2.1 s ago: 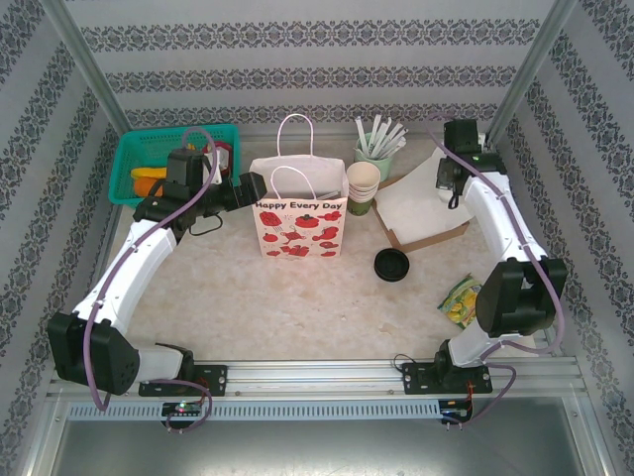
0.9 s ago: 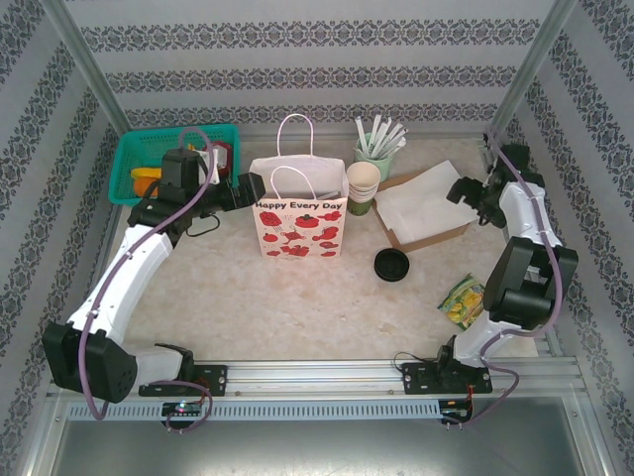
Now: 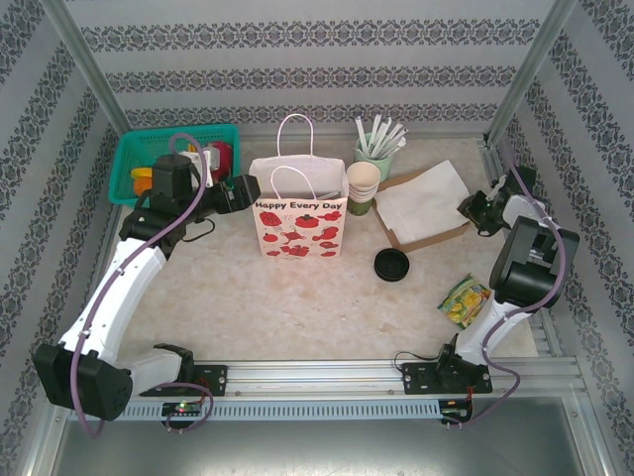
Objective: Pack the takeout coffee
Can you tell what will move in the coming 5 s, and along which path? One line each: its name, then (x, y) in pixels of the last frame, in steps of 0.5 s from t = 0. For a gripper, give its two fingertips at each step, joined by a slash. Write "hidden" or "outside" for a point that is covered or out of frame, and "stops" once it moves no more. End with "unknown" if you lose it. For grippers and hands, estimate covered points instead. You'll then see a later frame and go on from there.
white paper napkin: (424, 203) (431, 198) (413, 117) (304, 144) (289, 132) (282, 144) (283, 156) (286, 155) (289, 167) (291, 178) (293, 185)
robot's left gripper: (227, 190)/(258, 185) (226, 191)/(256, 189) (249, 147)/(272, 174) (279, 132)/(290, 177) (287, 117)/(291, 169) (247, 99)/(267, 144) (249, 112)/(254, 129) (255, 126)/(258, 135) (256, 136)/(258, 144) (248, 132)/(257, 158) (222, 116)/(249, 148)
robot's right gripper: (461, 210)/(468, 217) (471, 193)/(472, 193) (422, 135)/(423, 135) (333, 153)/(333, 152) (298, 164)/(298, 163) (301, 163)/(301, 162) (304, 144)/(305, 143) (322, 138)/(322, 137) (324, 165)/(324, 164) (310, 168)/(310, 167) (315, 185)/(316, 184)

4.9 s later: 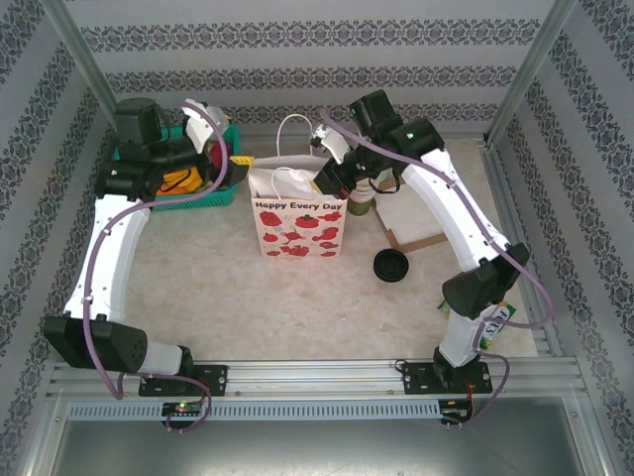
paper bag with red prints: (299, 206) (299, 206) (300, 207) (300, 209) (300, 210) (299, 211) (300, 211) (303, 211) (307, 210) stops
robot's left gripper: (231, 123)/(252, 159) (178, 135)/(215, 127) (198, 204)/(229, 186) (208, 210)/(239, 193) (213, 212)/(243, 195) (221, 212)/(250, 195) (223, 211)/(252, 193) (225, 211)/(253, 194) (232, 214)/(260, 198) stops
robot's right gripper: (315, 186)/(316, 186) (321, 189)/(321, 189) (320, 198)/(321, 198) (328, 196)/(329, 196) (330, 197)/(331, 197) (316, 205)/(319, 197) (322, 186)/(329, 172) (306, 189)/(306, 189) (278, 198)/(279, 198) (280, 199)/(286, 192) (285, 182)/(309, 158)

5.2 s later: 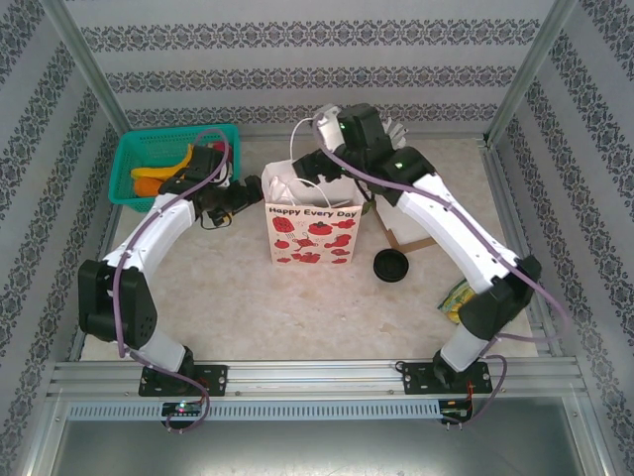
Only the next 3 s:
robot's left gripper: (236, 212)/(264, 196) (216, 211)/(246, 194) (148, 233)/(182, 215) (161, 238)/(196, 230) (189, 226)/(222, 227) (184, 225)/(218, 224) (183, 225)/(217, 223)
robot's right gripper: (301, 163)/(334, 144) (408, 169)/(451, 177) (464, 230)/(494, 256) (429, 233)/(463, 243) (408, 218)/(442, 219) (413, 221)/(447, 222) (409, 218)/(442, 217)

